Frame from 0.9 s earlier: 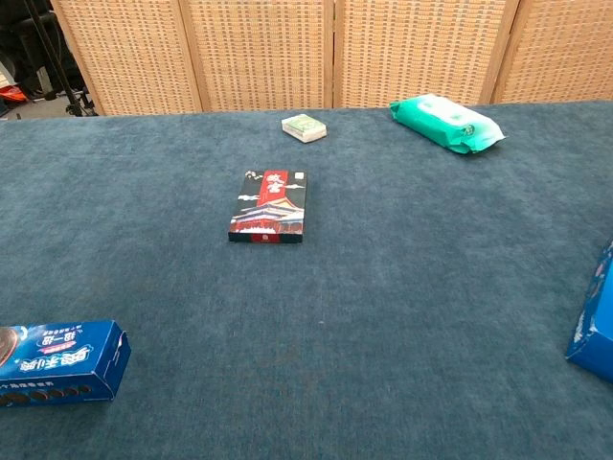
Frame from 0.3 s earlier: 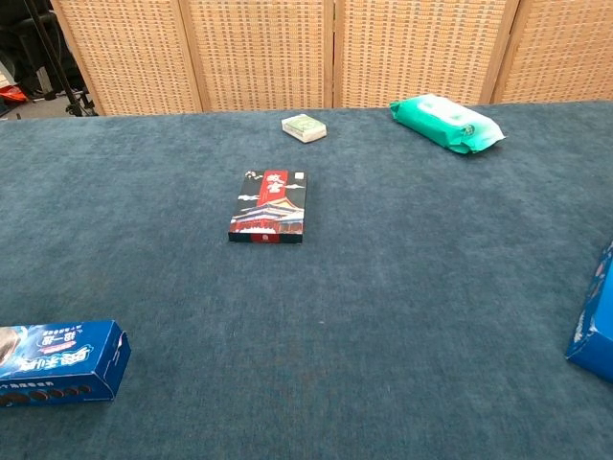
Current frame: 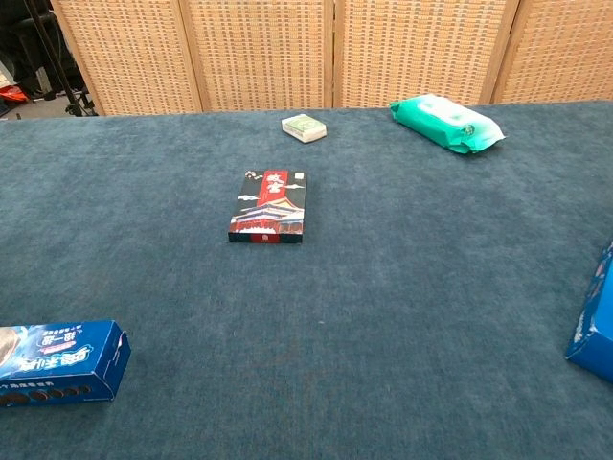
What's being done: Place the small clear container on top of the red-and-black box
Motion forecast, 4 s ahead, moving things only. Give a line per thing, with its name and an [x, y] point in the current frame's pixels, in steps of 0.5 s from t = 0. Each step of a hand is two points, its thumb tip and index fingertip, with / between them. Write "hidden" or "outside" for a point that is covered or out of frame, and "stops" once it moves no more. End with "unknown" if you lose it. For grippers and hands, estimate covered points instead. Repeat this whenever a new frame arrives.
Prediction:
small clear round container: hidden hidden hidden [0, 171] [87, 107] [216, 138] [273, 180] [273, 189] [272, 190]
five-fingered robot hand: outside outside outside outside [94, 112]/[123, 62] [202, 157]/[227, 113] [262, 196]/[285, 157] [258, 210]/[288, 142] [186, 154]/[216, 57]

